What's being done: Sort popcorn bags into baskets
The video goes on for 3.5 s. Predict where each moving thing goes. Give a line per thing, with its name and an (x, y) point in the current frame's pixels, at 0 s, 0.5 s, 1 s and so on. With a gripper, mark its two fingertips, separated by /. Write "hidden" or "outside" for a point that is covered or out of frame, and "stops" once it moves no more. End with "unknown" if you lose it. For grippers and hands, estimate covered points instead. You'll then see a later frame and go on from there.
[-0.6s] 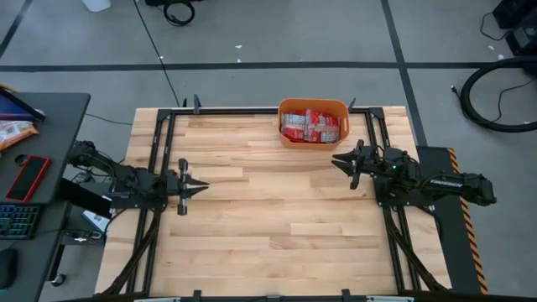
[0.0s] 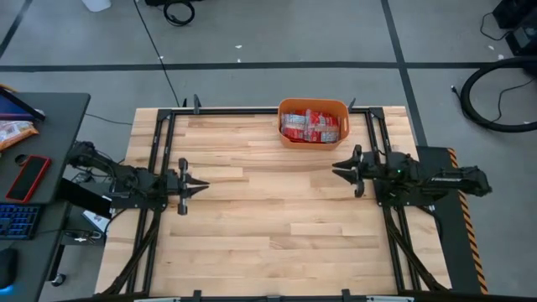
robot's left gripper: (209, 184)/(209, 187) (209, 163)/(210, 165) (208, 155)/(209, 158) stops
robot's right gripper: (333, 171)/(332, 165) (337, 176)/(336, 170) (337, 177)/(336, 171) (338, 182)/(336, 177) stops

